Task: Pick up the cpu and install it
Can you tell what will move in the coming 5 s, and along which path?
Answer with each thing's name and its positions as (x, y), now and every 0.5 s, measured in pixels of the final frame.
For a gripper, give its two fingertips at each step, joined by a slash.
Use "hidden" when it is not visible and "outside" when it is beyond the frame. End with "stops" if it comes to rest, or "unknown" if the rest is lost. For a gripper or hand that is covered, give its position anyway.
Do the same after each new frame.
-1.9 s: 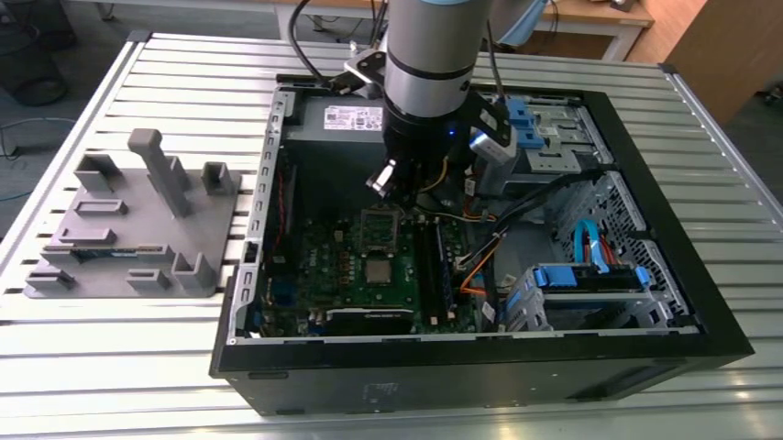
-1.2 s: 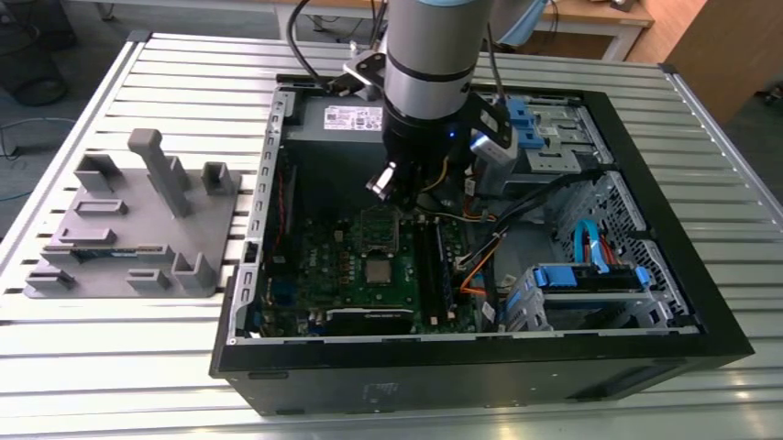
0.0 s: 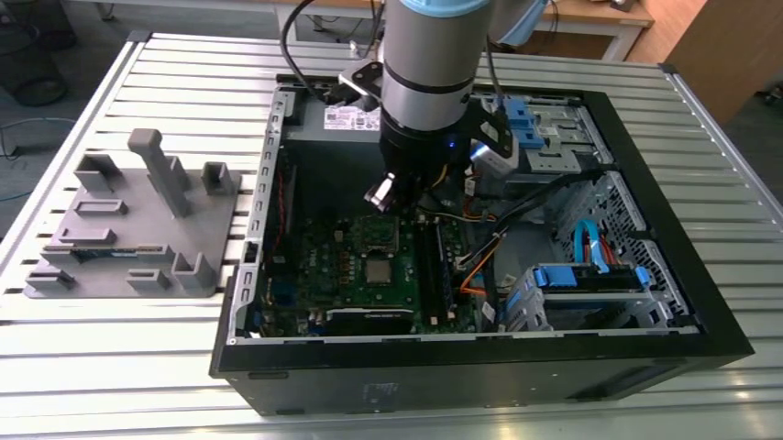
metal CPU socket load plate: (379, 236) (379, 236) (379, 238) (379, 241) (379, 252) (378, 273) stops
gripper: (410, 220)/(410, 220) (410, 224)/(409, 224) (409, 227)/(409, 228) (409, 232)/(409, 232) (409, 236)/(409, 236) (409, 239)/(409, 239) stops

